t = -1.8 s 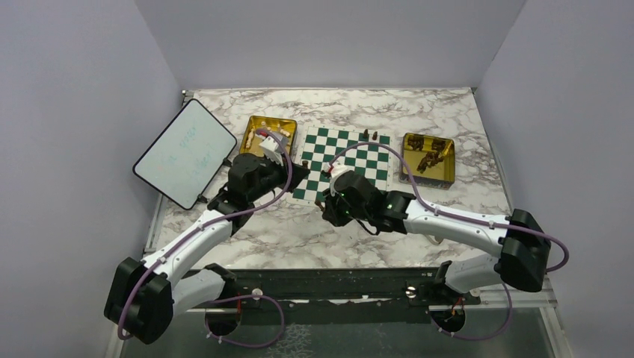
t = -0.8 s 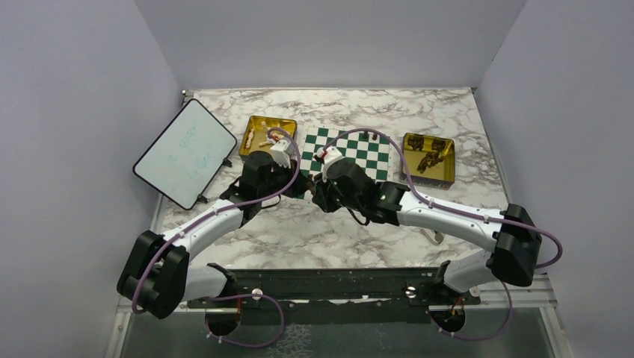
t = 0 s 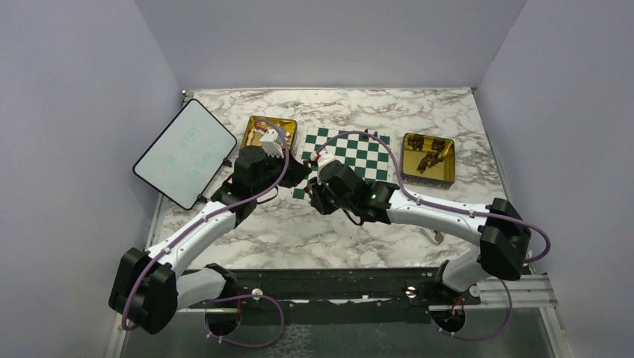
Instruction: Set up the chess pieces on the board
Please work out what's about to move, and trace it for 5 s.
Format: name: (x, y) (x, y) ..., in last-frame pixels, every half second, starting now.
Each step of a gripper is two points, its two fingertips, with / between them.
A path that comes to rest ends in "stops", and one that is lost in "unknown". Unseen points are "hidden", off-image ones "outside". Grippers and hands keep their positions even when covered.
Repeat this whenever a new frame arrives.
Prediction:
dark brown chess piece: (307, 191) (307, 187) (307, 187) (307, 188) (321, 181) hidden hidden hidden hidden hidden hidden
robot's left gripper: (309, 169)/(310, 169) (308, 178)/(309, 178) (307, 180)/(309, 181) (306, 184)/(308, 184) (301, 183)/(303, 183) (293, 176)/(294, 177) stops
robot's right gripper: (313, 202)/(316, 200) (313, 196)/(316, 195) (313, 194)/(316, 193) (313, 192)/(314, 191) (325, 184)/(326, 183) (347, 163)/(348, 162) (347, 179)/(348, 178) (343, 181)/(347, 179) (341, 185)/(351, 180) (340, 180)/(349, 176) (339, 180)/(347, 176)

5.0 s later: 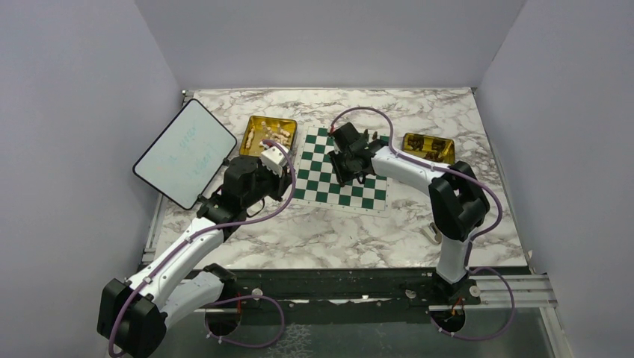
robot's left gripper: (293, 176)/(294, 177) (292, 176)/(294, 177) (293, 177)/(295, 178) (294, 177)/(295, 178) (294, 177)/(295, 178) (294, 177)/(295, 178) (294, 177)/(295, 178) (294, 177)/(295, 178) (294, 177)/(296, 178) (297, 180)/(298, 182) (305, 182)/(306, 184)
robot's right gripper: (339, 179)/(347, 176) (343, 171)/(345, 170) (354, 135)/(356, 134) (355, 133)/(357, 132) (353, 131)/(356, 130) (355, 133)/(357, 132) (354, 131)/(356, 130) (351, 133)/(357, 131) (350, 132)/(363, 130) (352, 116)/(368, 113) (340, 142)/(348, 140)

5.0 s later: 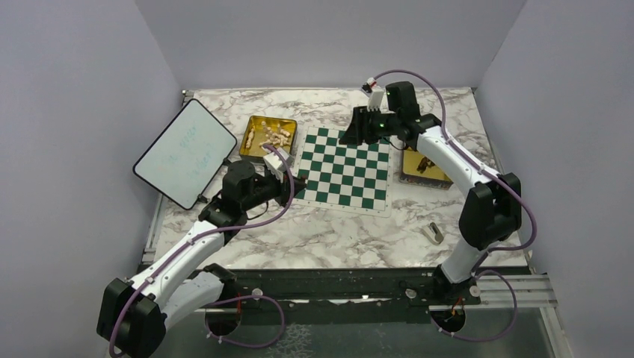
dark brown chess piece: (304, 181) (309, 184) (314, 187) (313, 187) (312, 187) (311, 188) (311, 188) (325, 181) (326, 166) (328, 161) (329, 160)
robot's left gripper: (305, 182)/(306, 184) (314, 190)/(315, 191) (317, 191)/(318, 192) (316, 189)/(317, 191) (315, 192)/(316, 193) (314, 193)/(315, 194) (312, 194)/(314, 196) (308, 185)/(313, 191) (309, 166)/(322, 180) (311, 158)/(323, 176) (325, 159)/(331, 171)
robot's right gripper: (339, 142)/(348, 140) (325, 170)/(330, 162) (319, 173)/(322, 165) (313, 181)/(318, 178) (309, 187)/(313, 186) (310, 188)/(312, 188) (311, 188)/(313, 188) (327, 177)/(329, 178) (329, 159)/(330, 160) (332, 155)/(331, 156) (334, 155)/(333, 156)

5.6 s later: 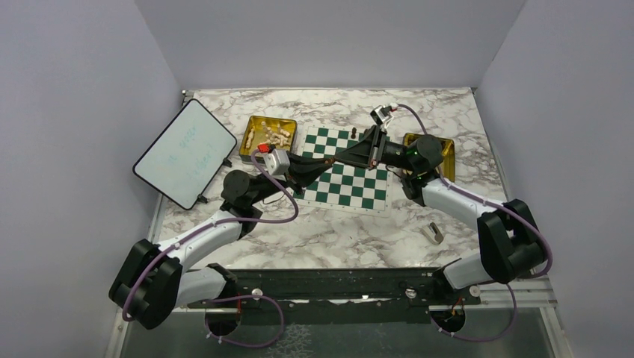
dark brown chess piece: (331, 159) (329, 167) (328, 175) (330, 176) (332, 158) hidden hidden hidden hidden hidden hidden
robot's left gripper: (331, 161)/(331, 162) (330, 169)/(330, 169) (328, 177)/(328, 177) (328, 179)/(328, 179) (329, 155)/(329, 155) (321, 137)/(321, 137) (311, 156)/(312, 156) (309, 156)/(311, 158) (309, 155)/(312, 157) (312, 149)/(317, 153) (312, 150)/(318, 154)
robot's right gripper: (334, 156)/(334, 157) (335, 164)/(334, 164) (333, 172)/(333, 172) (335, 174)/(337, 175) (341, 180)/(351, 182) (358, 179)/(375, 176) (362, 185)/(380, 182) stops

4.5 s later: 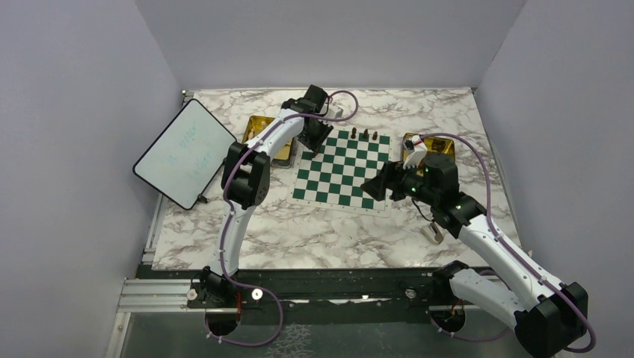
dark brown chess piece: hidden hidden hidden hidden (327, 167) (330, 171) (331, 171) (330, 172) (330, 172) (328, 156) (334, 136)
robot's left gripper: (312, 149)/(317, 153) (312, 150)/(318, 154) (313, 154)/(315, 156) (317, 151)/(320, 152) (325, 171)/(327, 172) (328, 175)/(330, 177) (330, 174)/(331, 176) (330, 176)/(331, 178) (329, 177)/(331, 179) (317, 168)/(333, 182) (289, 166)/(312, 178)
robot's right gripper: (362, 185)/(380, 182) (362, 185)/(380, 182) (363, 185)/(381, 182) (362, 178)/(382, 179) (350, 171)/(357, 172) (338, 166)/(343, 165) (334, 172)/(338, 172) (332, 170)/(334, 170) (330, 172)/(331, 172) (331, 152)/(331, 152) (337, 129)/(337, 129)

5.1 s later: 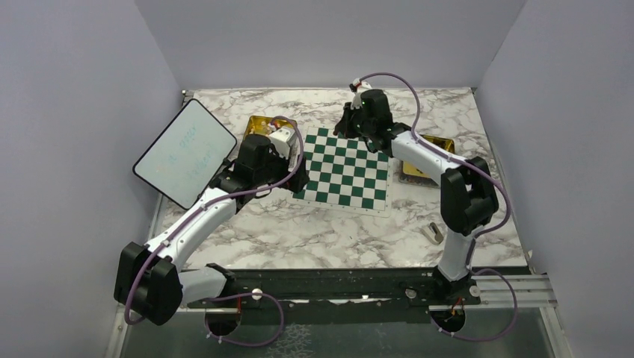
dark brown chess piece: (336, 133) hidden hidden hidden hidden hidden hidden (323, 130) stops
robot's right gripper: (337, 128)/(337, 128) (331, 133)/(331, 133) (326, 125)/(326, 125) (323, 126)/(323, 126) (321, 127)/(323, 127) (316, 133)/(328, 128) (322, 125)/(338, 120) (364, 129)/(379, 127) (424, 145)/(433, 146) (428, 157)/(434, 158) (429, 154)/(441, 159)

